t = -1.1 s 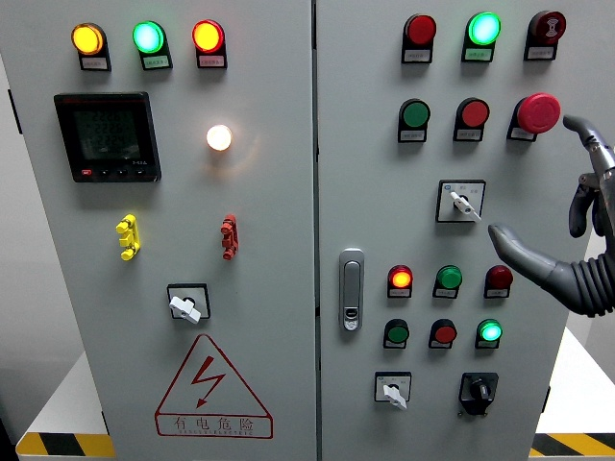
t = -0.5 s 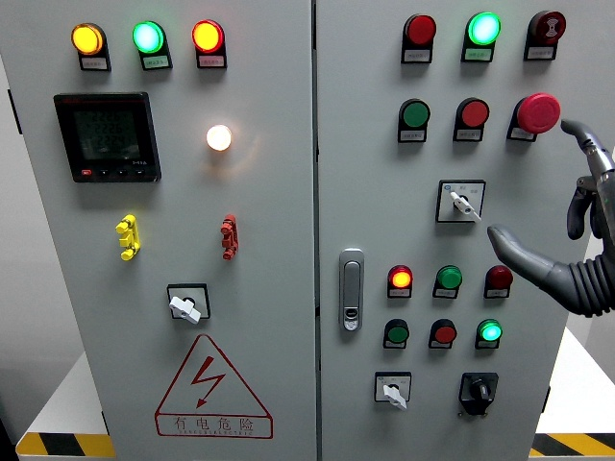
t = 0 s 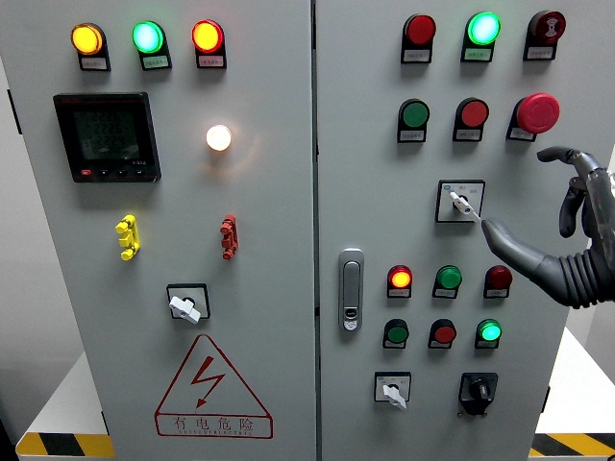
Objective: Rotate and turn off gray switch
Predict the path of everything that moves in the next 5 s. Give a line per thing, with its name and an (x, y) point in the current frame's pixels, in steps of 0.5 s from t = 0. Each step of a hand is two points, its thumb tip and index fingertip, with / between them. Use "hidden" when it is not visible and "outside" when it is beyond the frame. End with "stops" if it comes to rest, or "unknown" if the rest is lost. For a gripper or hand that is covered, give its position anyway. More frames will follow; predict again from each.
gray robot hand: (485, 223)/(539, 156) (477, 222)/(524, 198) (457, 220)/(503, 209) (441, 223)/(486, 212) (436, 226)/(480, 215) (433, 226)/(477, 215) (435, 221)/(475, 213) (443, 211)/(473, 212) (448, 205)/(471, 213) stops

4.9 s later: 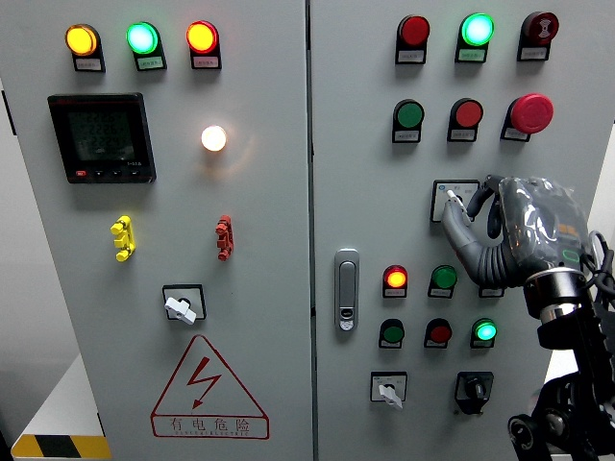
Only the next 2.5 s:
gray robot hand: (449, 202)/(470, 215) (451, 205)/(469, 223) (454, 203)/(471, 221) (471, 199)/(485, 200) (467, 221)/(504, 176) (463, 249)/(519, 156)

